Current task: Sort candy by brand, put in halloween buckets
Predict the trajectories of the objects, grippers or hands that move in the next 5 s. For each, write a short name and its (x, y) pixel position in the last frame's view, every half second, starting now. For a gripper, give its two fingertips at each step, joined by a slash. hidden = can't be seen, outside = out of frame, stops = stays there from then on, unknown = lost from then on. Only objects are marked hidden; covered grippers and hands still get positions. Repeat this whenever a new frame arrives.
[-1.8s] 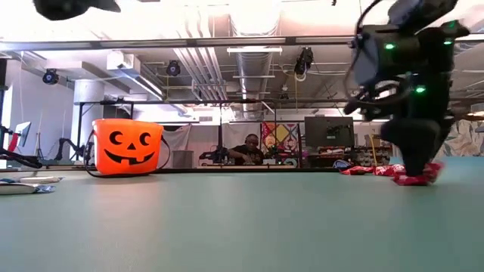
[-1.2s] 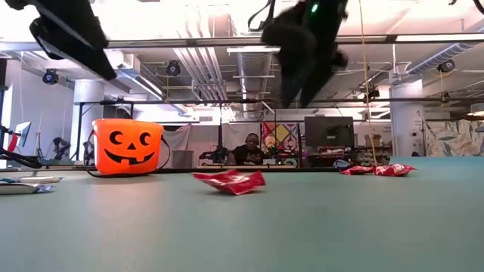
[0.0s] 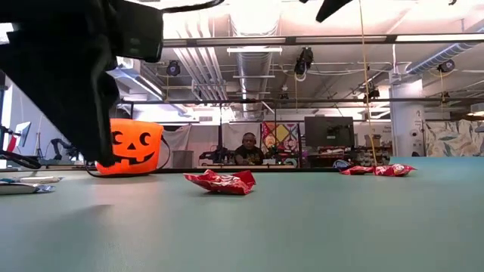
red Skittles packet: (221, 182) (221, 182) (219, 180) (212, 171) (204, 162) (188, 150) (137, 123) hidden hidden hidden hidden
robot's left gripper: (112, 160)/(102, 153) (157, 150)/(145, 141) (219, 173)/(225, 179) (219, 206)/(223, 218) (218, 205)/(221, 214) (188, 133)/(190, 134) (132, 92)/(139, 93) (115, 123)/(123, 125) (122, 106)/(135, 109) (137, 71)/(145, 60) (122, 88)/(131, 79)
robot's right gripper: (303, 5)/(318, 22) outside outside outside outside outside outside outside outside/(353, 2) (318, 75)/(345, 77) (350, 148)/(377, 153)

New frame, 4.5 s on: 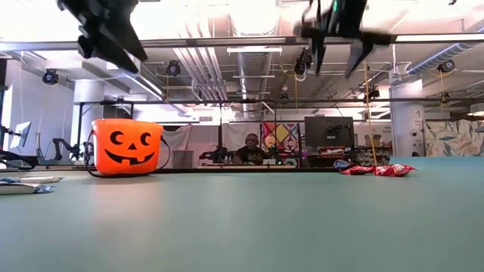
red Skittles packet: (358, 171) (358, 171) (358, 171) (330, 172) (318, 172) (312, 172) (312, 172) (310, 172) (300, 172) (290, 173) (275, 175)
red Skittles packet: (394, 170) (394, 170) (394, 170) (365, 172) (343, 172) (334, 172) (334, 172) (333, 172) (325, 174) (317, 175) (312, 175)
red Skittles packet: hidden hidden hidden (375, 169) (369, 170) (367, 170) (367, 170) (361, 170) (338, 171) (316, 172) (284, 173)
robot's left gripper: (137, 71)/(145, 60) (122, 88)/(131, 79) (126, 95)/(138, 92) (125, 96)/(137, 93) (125, 94)/(136, 91) (110, 93)/(121, 91) (111, 93)/(120, 93) (110, 93)/(119, 93) (113, 89)/(122, 87) (132, 66)/(138, 53) outside
robot's right gripper: (318, 75)/(345, 77) (350, 148)/(377, 153) (364, 154)/(389, 160) (342, 178)/(369, 178) (311, 165)/(338, 167) (346, 164)/(356, 167) (371, 160)/(371, 160) (364, 178)/(364, 178) (313, 183)/(313, 183) (304, 155)/(304, 155) (300, 179)/(300, 179)

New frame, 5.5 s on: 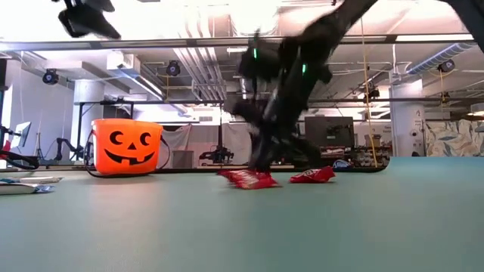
red Skittles packet: (253, 180) (239, 183) (225, 187) (214, 190) stops
red Skittles packet: (239, 176) (242, 177) (245, 177) (247, 177) (245, 172) (217, 155) (151, 120) (124, 115) hidden hidden hidden
robot's left gripper: (119, 38)/(114, 15) (169, 70)/(165, 52) (213, 134)/(215, 128) (226, 163)/(235, 166) (225, 190)/(235, 198) (217, 160)/(218, 160) (139, 90)/(139, 91) (124, 113)/(126, 113) (132, 125)/(134, 127) (174, 62)/(176, 59) (161, 77)/(152, 60)
robot's right gripper: (254, 174)/(254, 174) (245, 30)/(245, 30) outside outside outside outside outside outside outside outside outside

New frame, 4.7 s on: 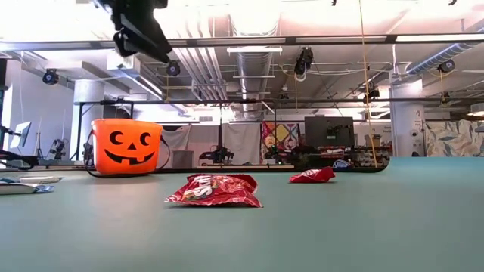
red Skittles packet: (214, 190) (214, 190) (233, 186) (245, 181) (211, 138) (158, 93) (129, 117) hidden hidden hidden hidden
red Skittles packet: (312, 175) (312, 175) (312, 175) (312, 175) (312, 175) (312, 175) (298, 176) (263, 177) (231, 178) (211, 178) (213, 176)
robot's left gripper: (167, 60)/(169, 52) (163, 100)/(154, 78) (203, 154)/(197, 149) (227, 218)/(233, 234) (192, 150)/(193, 150) (143, 89)/(143, 89) (124, 128)/(127, 128) (122, 111)/(135, 109) (146, 76)/(149, 63) (153, 112)/(163, 103) (191, 147)/(209, 144)
robot's right gripper: outside outside (292, 38)/(317, 60) (290, 112)/(321, 125) (295, 102)/(325, 116) (284, 66)/(309, 85) (294, 119)/(325, 124) (299, 174)/(330, 172) (205, 134)/(232, 157) (227, 47)/(248, 68) (263, 18)/(283, 38)

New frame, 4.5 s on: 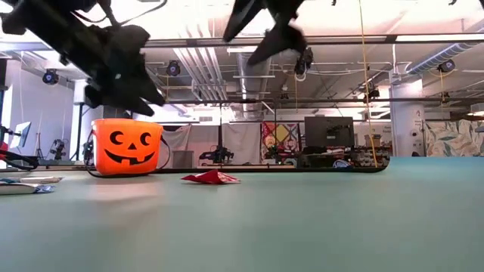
red Skittles packet: (211, 178) (213, 176) (215, 174) (193, 144) (155, 95) hidden hidden hidden hidden hidden hidden
robot's left gripper: (153, 112)/(163, 103) (191, 147)/(209, 144) (205, 190)/(228, 193) (199, 179)/(202, 180) (161, 86)/(162, 86) (130, 128)/(131, 128) (131, 121)/(141, 124) (150, 43)/(155, 31) outside outside outside
robot's right gripper: (227, 47)/(248, 68) (263, 18)/(283, 38) (267, 32)/(288, 51) (276, 25)/(293, 43) (278, 13)/(289, 25) (289, 31)/(295, 42) (326, 8)/(331, 24) (322, 6)/(328, 23) outside/(306, 21) outside outside

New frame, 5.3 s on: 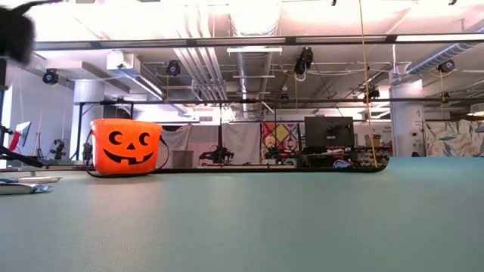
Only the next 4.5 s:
robot's left gripper: outside (125, 92)/(128, 92) (132, 118)/(135, 118) (128, 130)/(133, 130) (132, 48)/(139, 31) outside outside outside outside outside
robot's right gripper: outside outside outside outside/(306, 14) outside/(287, 14) outside/(277, 25) outside/(298, 7) outside outside outside

